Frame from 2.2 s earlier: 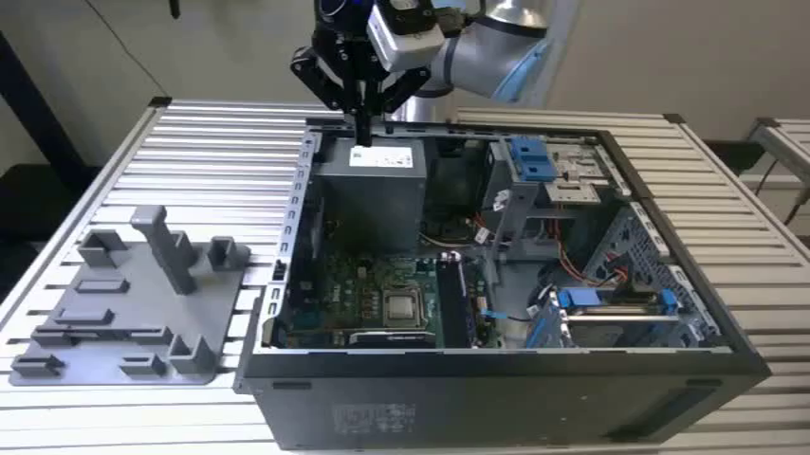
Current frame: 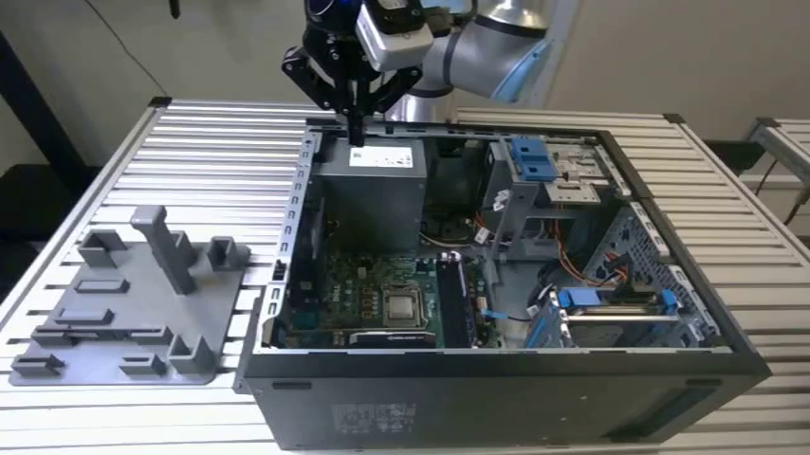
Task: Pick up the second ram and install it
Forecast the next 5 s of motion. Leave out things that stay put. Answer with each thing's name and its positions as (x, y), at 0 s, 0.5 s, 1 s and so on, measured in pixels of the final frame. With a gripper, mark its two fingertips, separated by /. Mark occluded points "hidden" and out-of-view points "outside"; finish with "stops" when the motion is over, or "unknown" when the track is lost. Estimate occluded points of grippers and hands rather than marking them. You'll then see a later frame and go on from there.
gripper: (356, 141)/(355, 141) (351, 141)/(350, 141) (345, 141)/(345, 141) (339, 141)/(338, 141) (334, 141)/(333, 141) (329, 141)/(329, 141) (325, 141)/(324, 141) (320, 141)/(320, 141) (315, 141)/(315, 141) (309, 141)/(308, 141) (302, 141)/(301, 141)

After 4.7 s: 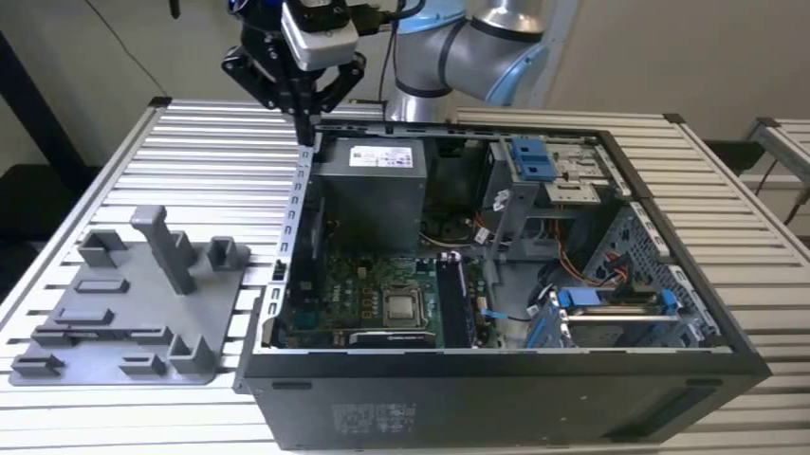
gripper: (306, 141)/(305, 141) (299, 141)/(299, 141) (294, 141)/(293, 141) (288, 141)/(288, 141) (282, 141)/(282, 141) (278, 141)/(277, 141) (275, 141)/(274, 141) (273, 141)/(273, 141) (268, 141)/(267, 141) (260, 141)/(260, 141) (251, 141)/(250, 141)

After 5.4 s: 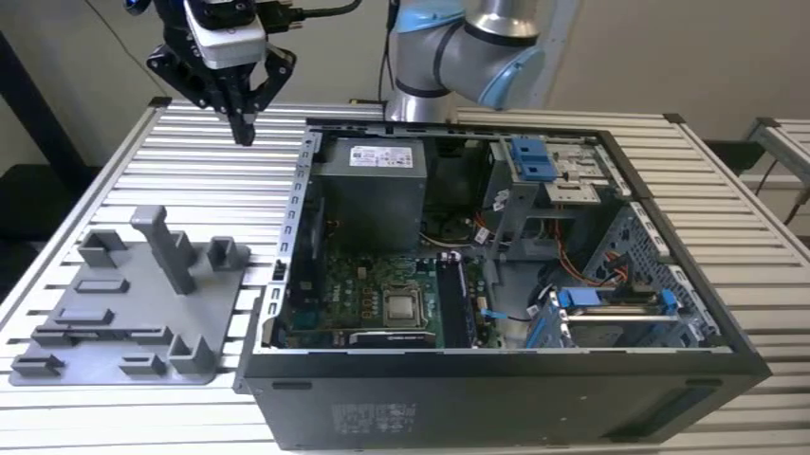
gripper: (243, 141)/(243, 141) (233, 142)/(232, 142) (221, 142)/(221, 142) (207, 142)/(207, 142) (192, 142)/(192, 142) (178, 142)/(177, 142) (163, 142)/(162, 142) (148, 142)/(147, 142) (131, 142)/(130, 142) (116, 142)/(115, 142) (102, 142)/(101, 142)

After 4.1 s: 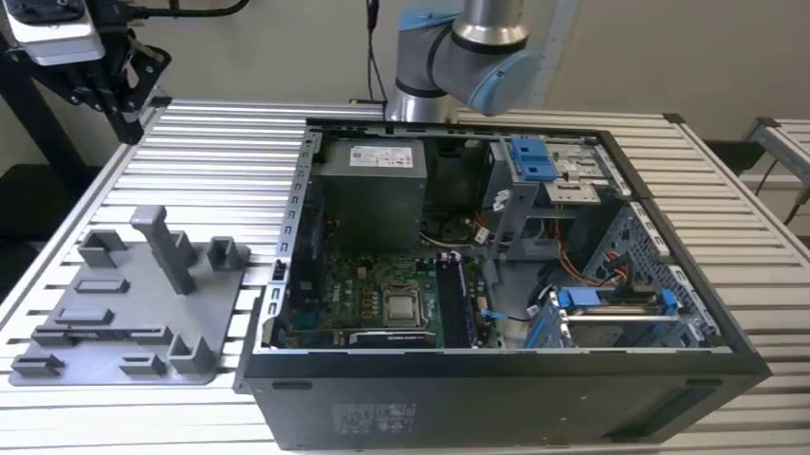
gripper: (127, 142)/(127, 142) (113, 142)/(112, 142) (99, 142)/(99, 142) (86, 142)/(86, 142) (75, 142)/(74, 142) (68, 143)/(67, 143) (68, 143)/(67, 143) (66, 143)/(65, 143) (60, 146)/(60, 146) (53, 150)/(53, 150) (45, 157)/(44, 157)

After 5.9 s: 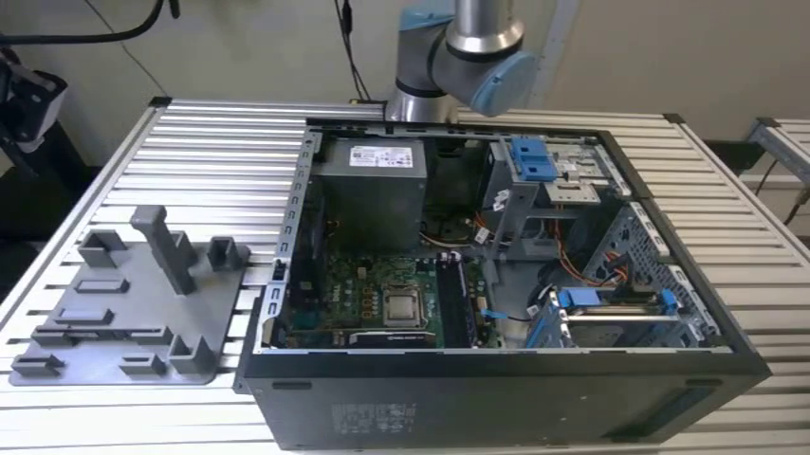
gripper: (32, 175)/(31, 175) (30, 183)/(29, 183) (27, 192)/(26, 192) (22, 203)/(22, 203) (18, 212)/(18, 212) stops

